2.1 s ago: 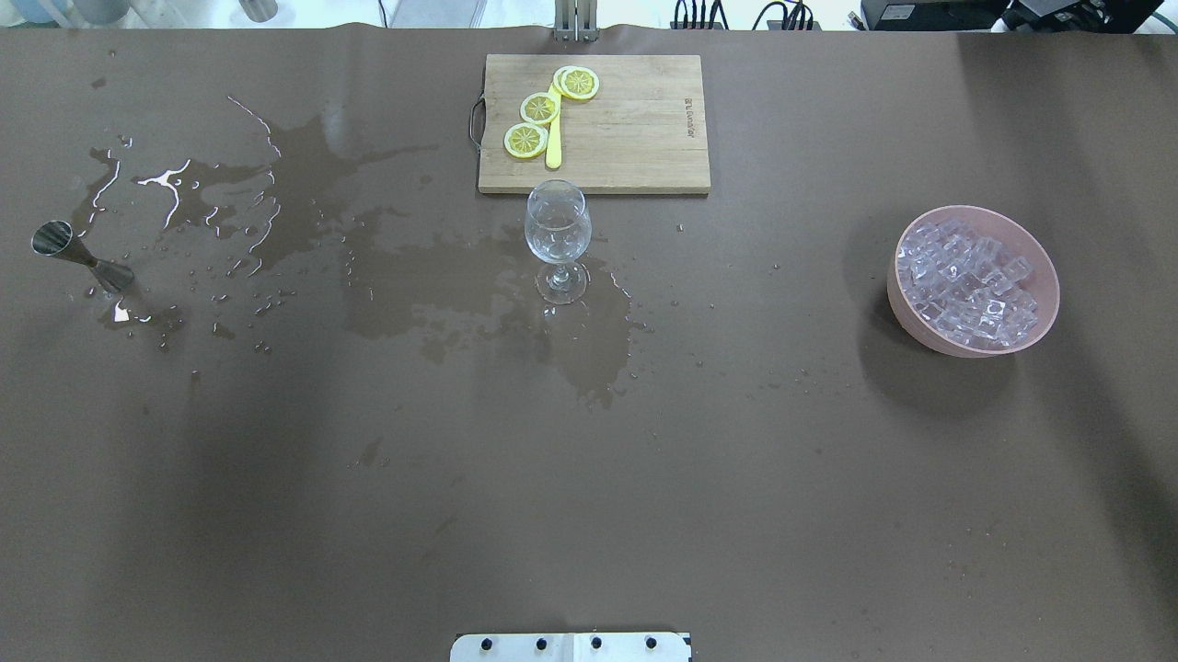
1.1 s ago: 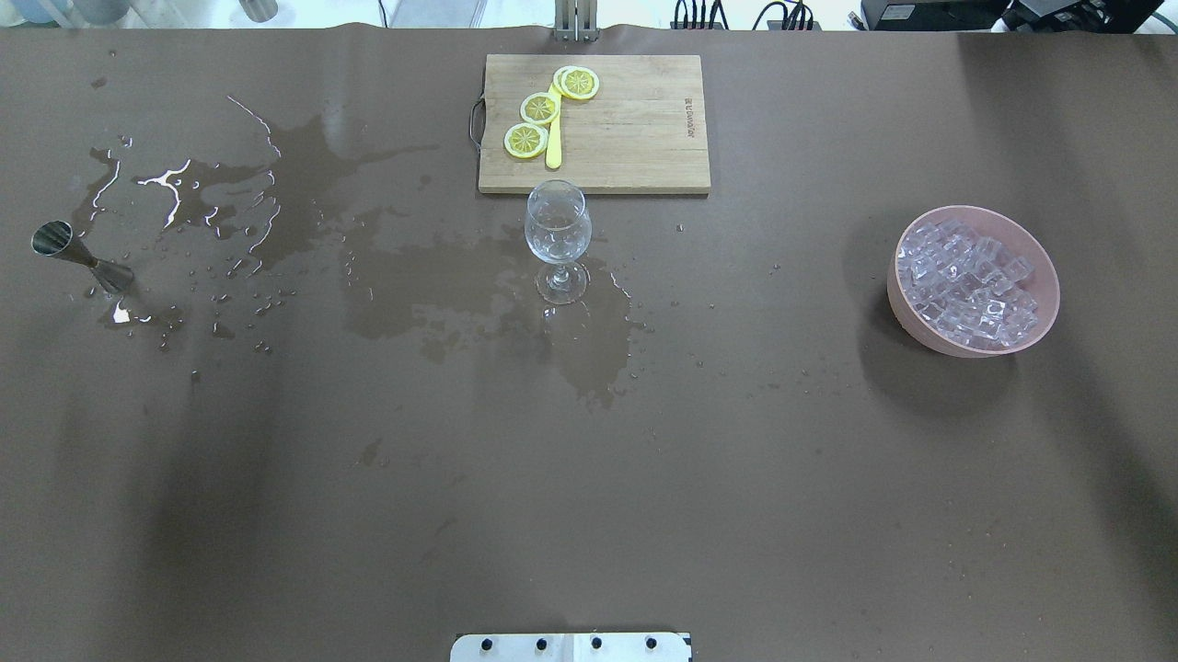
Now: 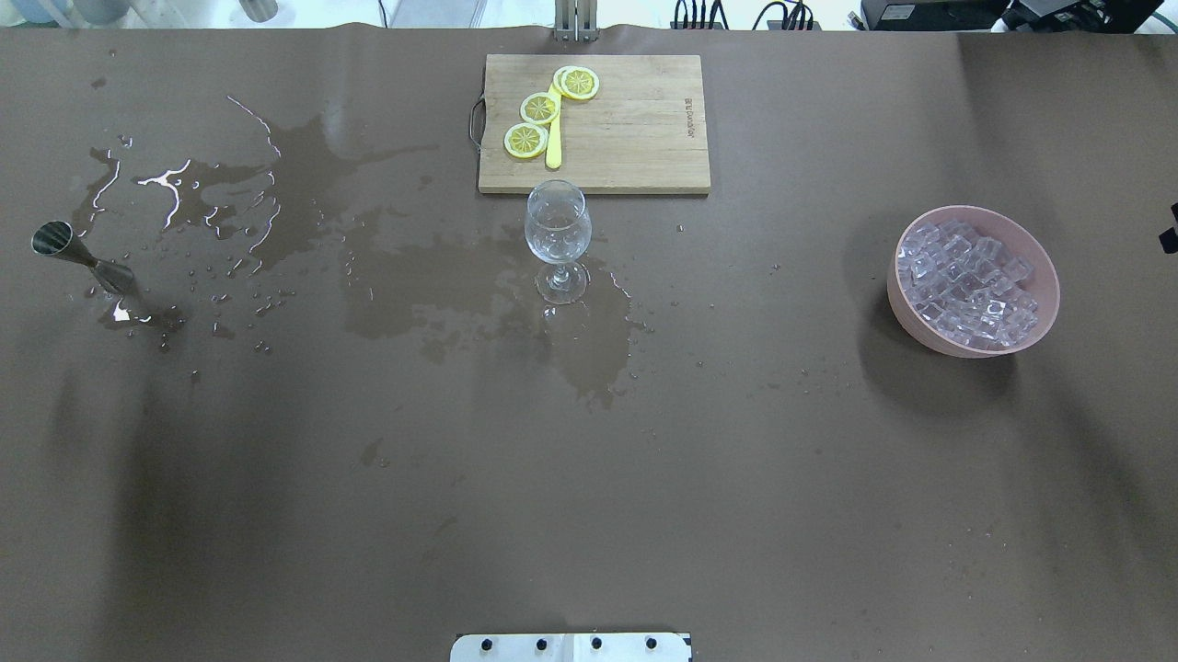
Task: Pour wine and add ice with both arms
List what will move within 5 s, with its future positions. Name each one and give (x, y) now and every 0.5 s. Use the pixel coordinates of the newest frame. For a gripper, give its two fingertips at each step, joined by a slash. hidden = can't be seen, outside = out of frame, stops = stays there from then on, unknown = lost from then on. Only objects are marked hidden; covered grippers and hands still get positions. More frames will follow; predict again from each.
robot's left gripper: outside outside/(35, 283) (24, 272)/(82, 277) (47, 273)/(104, 280) (50, 277)/(106, 282) (58, 265)/(112, 271) (62, 268)/(117, 273) (65, 285)/(119, 290) (54, 283)/(110, 289) (59, 281)/(116, 288) (62, 280)/(120, 286)
robot's right gripper: (1165, 248)/outside (1079, 256)/(1159, 254) (994, 228)/(1070, 227) (942, 233)/(1014, 231) (939, 239)/(1007, 236) (946, 246)/(1004, 243) (943, 253)/(1000, 250) (941, 259)/(991, 258) (944, 260)/(981, 259) (949, 259)/(973, 259) (952, 257)/(964, 256)

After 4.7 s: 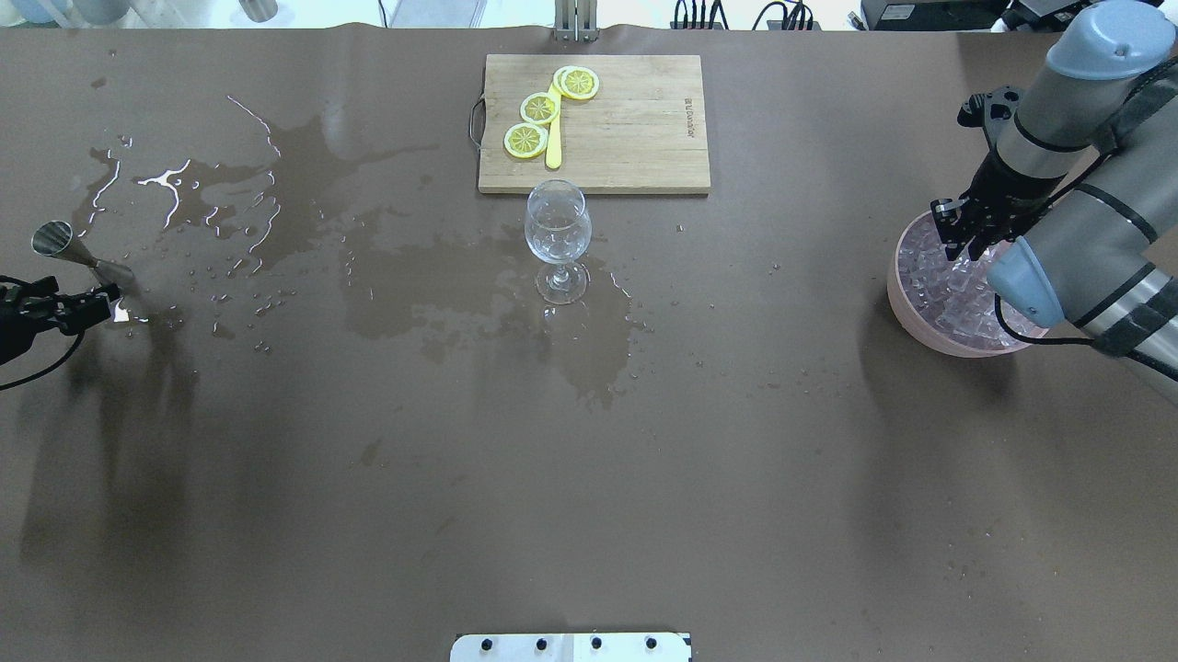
clear ice cube: (964, 278) (964, 278) (964, 278) (964, 278) (964, 278) (964, 278) (964, 278) (964, 278) (974, 273) (981, 266) (985, 259)
robot's left gripper: (61, 282)/(118, 289) (60, 277)/(119, 283) (64, 267)/(123, 274) (77, 260)/(134, 268) (79, 259)/(135, 268) (84, 258)/(136, 267) (90, 251)/(141, 261) (84, 250)/(136, 258) (75, 246)/(128, 254) (72, 243)/(117, 249) (80, 242)/(118, 246)
robot's right gripper: (950, 258)/(970, 258) (952, 256)/(963, 256) (933, 251)/(981, 249) (932, 263)/(981, 262) (934, 277)/(978, 276) (947, 282)/(968, 282) (946, 281)/(967, 281) (948, 278)/(969, 277) (958, 276)/(980, 275) (967, 264)/(988, 264) (970, 257)/(992, 257)

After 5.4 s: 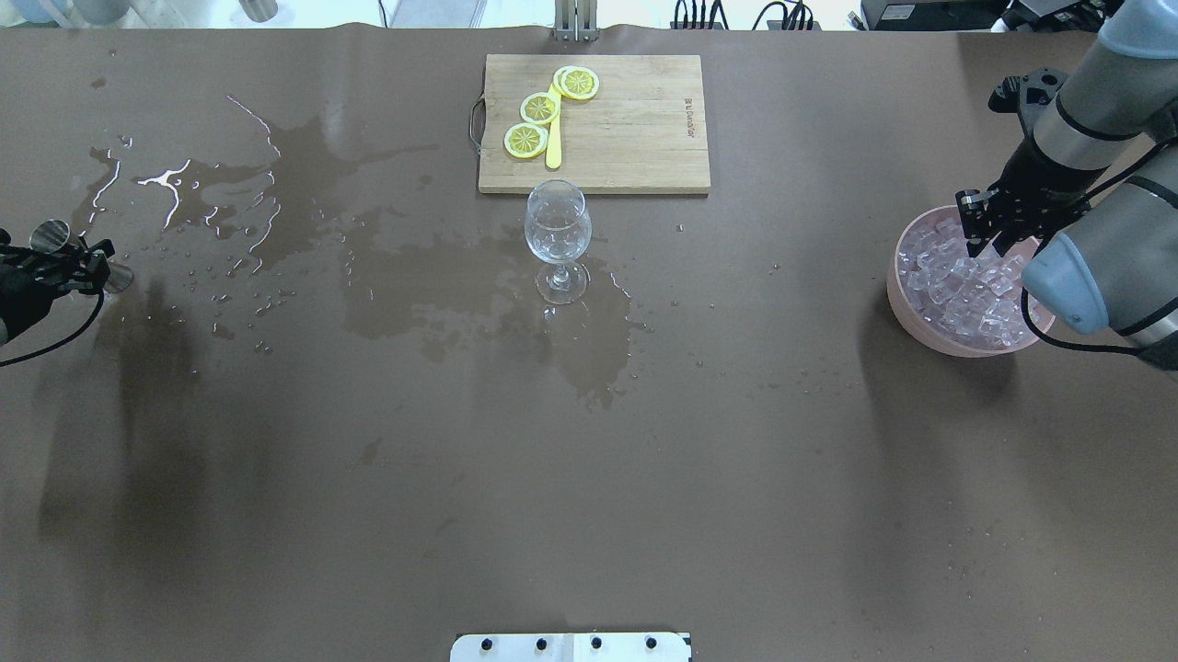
steel jigger: (83, 257) (82, 252) (81, 247) (84, 239) (93, 221) (137, 166) (205, 104) (260, 72) (320, 73) (368, 82) (394, 88)
clear ice cube: (987, 256) (989, 251) (992, 247) (994, 243) (994, 240) (996, 234) stops
robot's left gripper: (86, 242)/(115, 245) (93, 242)/(110, 244) (95, 241)/(110, 242) (97, 238)/(111, 240) (109, 218)/(123, 219) (161, 157)/(175, 158) (225, 102)/(239, 104) (267, 66)/(282, 67) (342, 77)/(356, 78) (382, 82)/(396, 84) (404, 83)/(418, 88)
robot's right gripper: (972, 254)/(993, 254) (973, 249)/(994, 249) (978, 243)/(999, 243) (980, 241)/(1001, 241) (979, 237)/(1000, 237) (980, 231)/(1001, 231) stops

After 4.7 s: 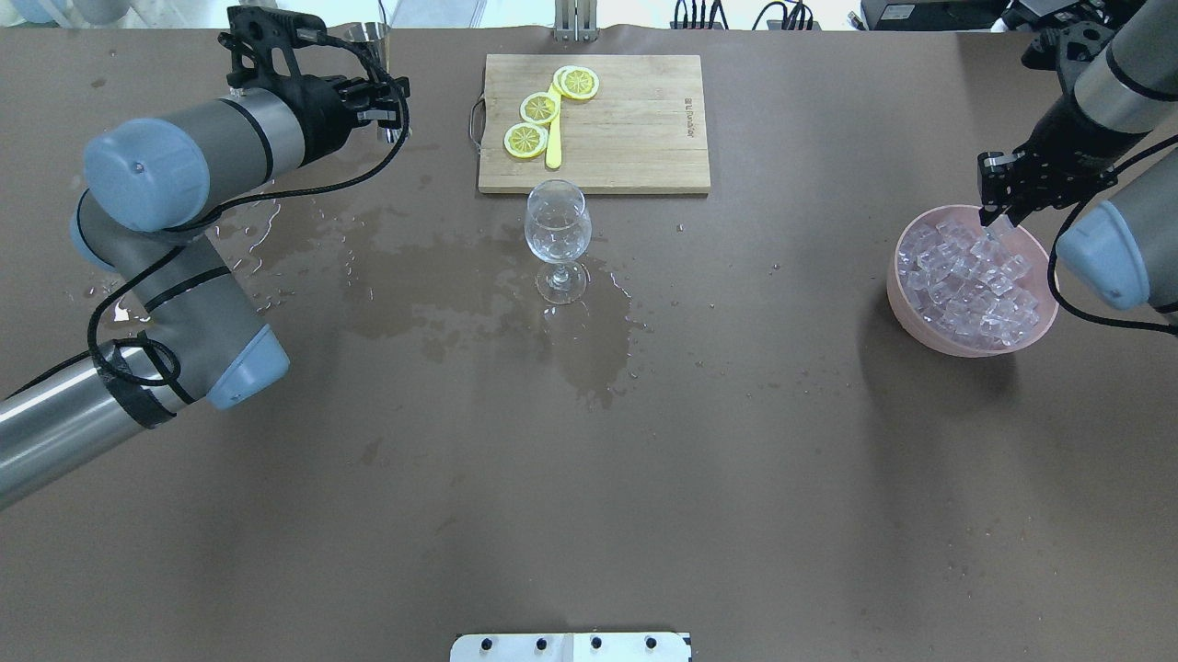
steel jigger: (379, 83) (403, 91) (433, 114) (454, 128) (468, 148) (473, 171) (478, 180) (489, 183) stops
robot's left gripper: (393, 81)/(408, 84) (411, 87)/(426, 93) (441, 110)/(456, 119) (456, 118)/(470, 130) (473, 139)/(486, 152) (480, 160)/(492, 174) (481, 167)/(492, 182) (491, 173)/(501, 188) stops

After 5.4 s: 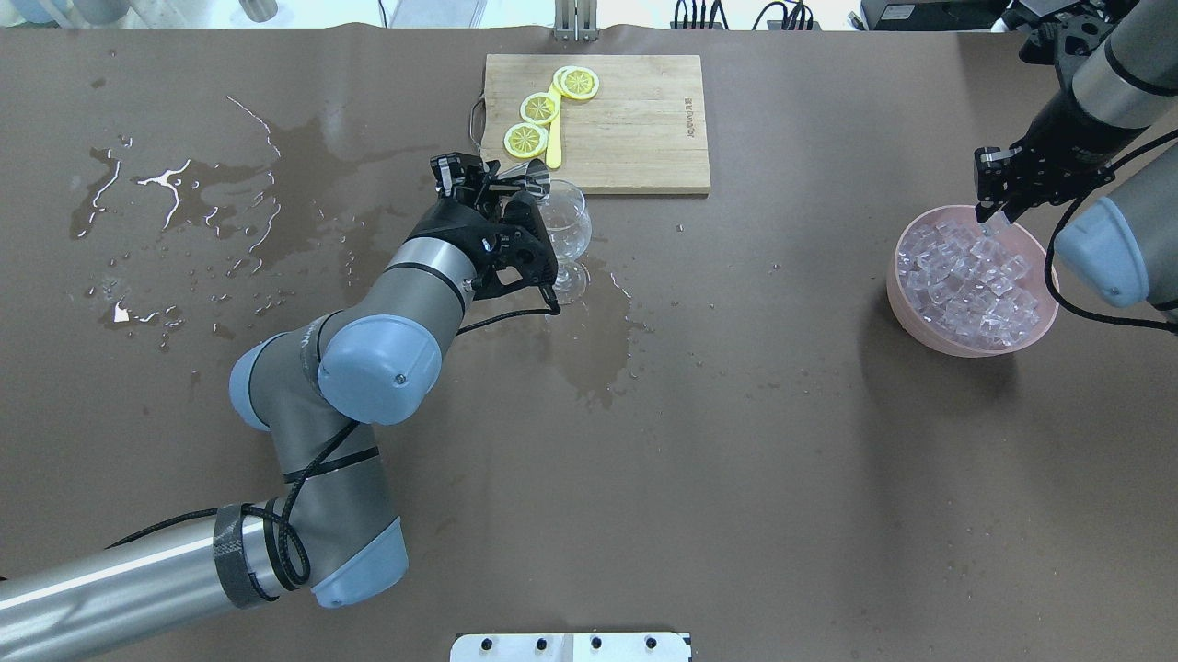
steel jigger: (495, 178) (495, 183) (496, 184) (496, 183) (493, 178) (490, 176) (486, 171) (487, 166) (486, 153) (458, 138) (396, 142)
clear ice cube: (994, 222) (992, 221) (990, 219) (986, 215) (974, 204) (956, 195) (943, 183) (927, 171) (905, 153) (871, 128) (818, 109)
robot's left gripper: (494, 163)/(500, 179) (492, 164)/(498, 180) (494, 162)/(498, 178) (496, 159)/(499, 175) (492, 155)/(495, 171) (490, 151)/(492, 167) (487, 144)/(487, 161) (487, 143)/(486, 160) (489, 126)/(492, 144) (447, 119)/(456, 137) (391, 116)/(405, 132)
robot's right gripper: (980, 219)/(1001, 220) (977, 216)/(999, 217) (977, 215)/(998, 216) (972, 211)/(993, 212) (960, 200)/(981, 201) (941, 190)/(962, 192) (929, 179)/(951, 181) (911, 165)/(933, 167) (892, 148)/(914, 150) (859, 122)/(882, 124) (803, 102)/(827, 103)

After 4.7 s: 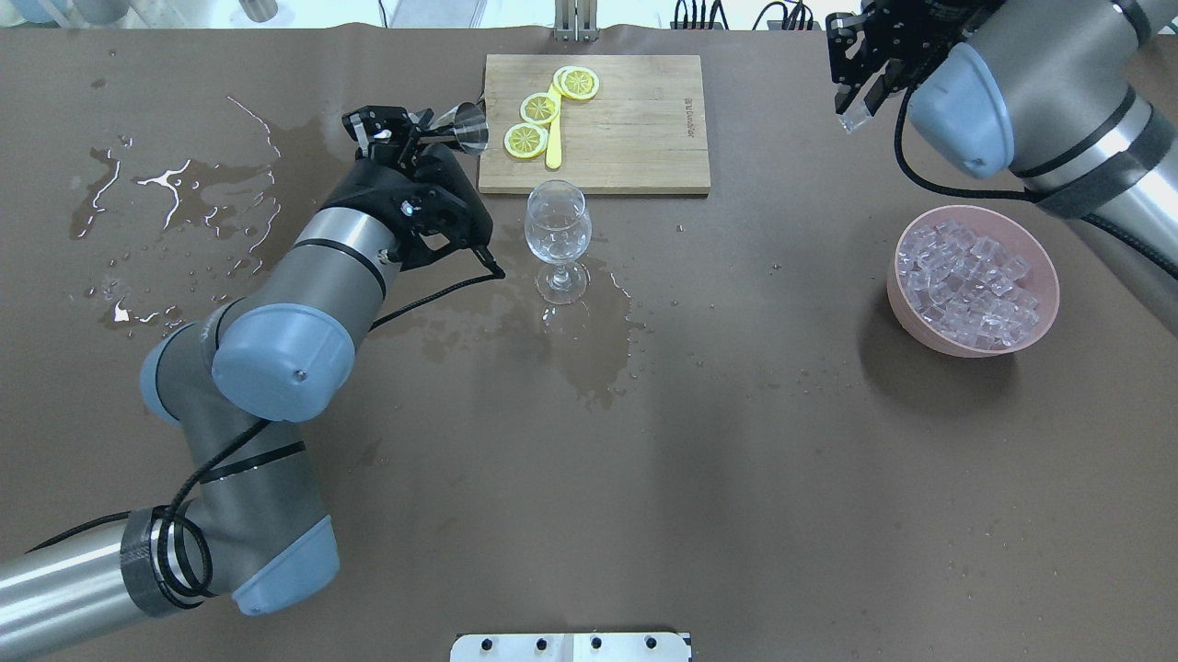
steel jigger: (438, 134) (371, 146) (300, 151) (228, 155) (181, 159) (166, 169) (155, 177) stops
clear ice cube: (854, 118) (797, 104) hidden hidden hidden hidden hidden hidden hidden hidden (556, 237)
robot's left gripper: (427, 113)/(437, 130) (366, 128)/(381, 142) (287, 141)/(304, 149) (233, 152)/(249, 155) (192, 154)/(207, 156) (168, 164)/(183, 167) (160, 170)/(175, 172) (155, 172)/(170, 174) (152, 170)/(166, 173) stops
robot's right gripper: (840, 112)/(863, 114) (780, 99)/(804, 99) (689, 121)/(712, 120) (604, 149)/(628, 148) (569, 177)/(593, 175) (555, 173)/(578, 171) (550, 174)/(572, 171) (548, 177)/(570, 175) (544, 189)/(566, 186) (532, 189)/(578, 183) (554, 150)/(611, 145)

